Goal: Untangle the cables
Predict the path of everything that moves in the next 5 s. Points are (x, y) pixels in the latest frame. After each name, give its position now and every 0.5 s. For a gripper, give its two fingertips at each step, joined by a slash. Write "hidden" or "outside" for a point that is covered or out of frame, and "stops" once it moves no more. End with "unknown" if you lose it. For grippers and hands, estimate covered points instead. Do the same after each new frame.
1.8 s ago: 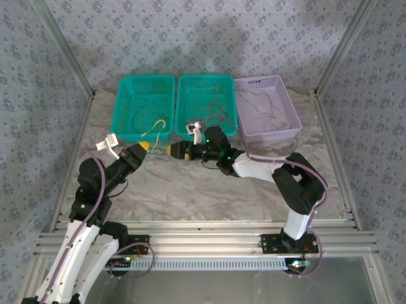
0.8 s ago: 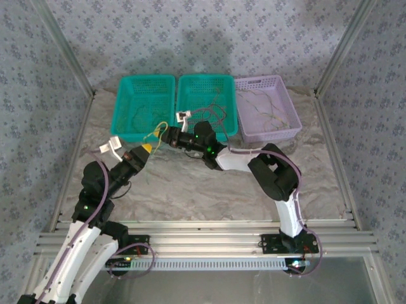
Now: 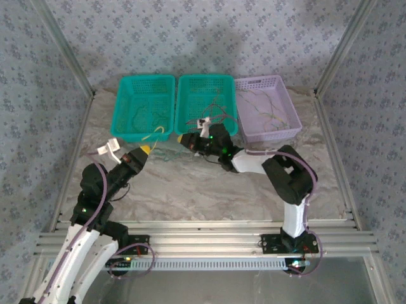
yellow cable: (155, 137) (155, 138) (147, 134) (145, 134) (144, 135) (144, 135) (149, 133) (164, 129) (184, 119) (198, 110) (206, 108)
green cable: (165, 152) (198, 146) (222, 136) (185, 120) (156, 118) (152, 118) stops
robot's left gripper: (148, 147)/(148, 147) (144, 146)/(144, 145) (141, 147)/(141, 146) (138, 148)/(139, 148) (135, 149)/(136, 149) (136, 150)/(136, 150) (139, 147)/(139, 147) (151, 138)/(152, 138) (174, 129)/(175, 129) (192, 116)/(193, 116) (197, 115)/(197, 115)
robot's right gripper: (179, 139)/(179, 139) (218, 129)/(218, 129) (244, 126)/(245, 126) (188, 105)/(188, 105) (161, 106)/(162, 106) (160, 115)/(164, 114) (159, 100)/(171, 97) (186, 97)/(200, 92) (210, 112)/(224, 108) (203, 134)/(214, 127) (195, 129)/(208, 121)

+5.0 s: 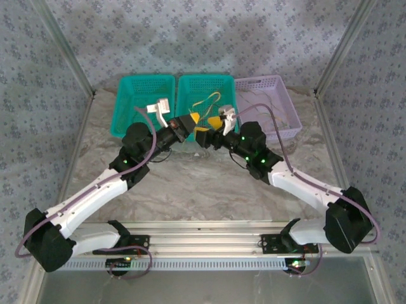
yellow cable: (206, 108) (205, 108) (214, 109) (223, 122) (227, 112) (256, 91) (258, 98) (260, 101) (260, 103) stops
robot's left gripper: (197, 115)/(197, 115) (197, 117)/(197, 116) (187, 121)/(188, 121) (183, 135)/(184, 136) (152, 131)/(162, 131) (144, 129)/(160, 129) (149, 134)/(168, 133) (150, 139)/(169, 137) (153, 141)/(172, 138) (154, 142)/(173, 139) (149, 140)/(169, 135)
robot's right gripper: (195, 128)/(208, 121) (199, 114)/(207, 111) (227, 106)/(228, 106) (242, 117)/(243, 117) (262, 110)/(262, 110) (281, 91)/(281, 92) (277, 98)/(278, 98) (280, 103)/(281, 103) (281, 111)/(283, 112) (275, 104)/(288, 108) (268, 97)/(290, 103)

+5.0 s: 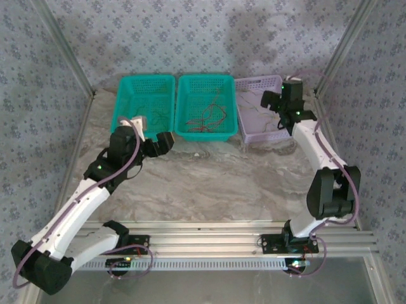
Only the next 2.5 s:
robot's left gripper: (149, 140)/(169, 136) (130, 138)/(155, 133) (117, 143)/(142, 138) (111, 146)/(135, 140) (105, 148)/(129, 141) (97, 154)/(119, 146)
robot's right gripper: (268, 96)/(291, 103) (276, 121)/(298, 129) (286, 132)/(308, 141) (274, 136)/(296, 139) (272, 146)/(294, 148) (273, 145)/(295, 147)

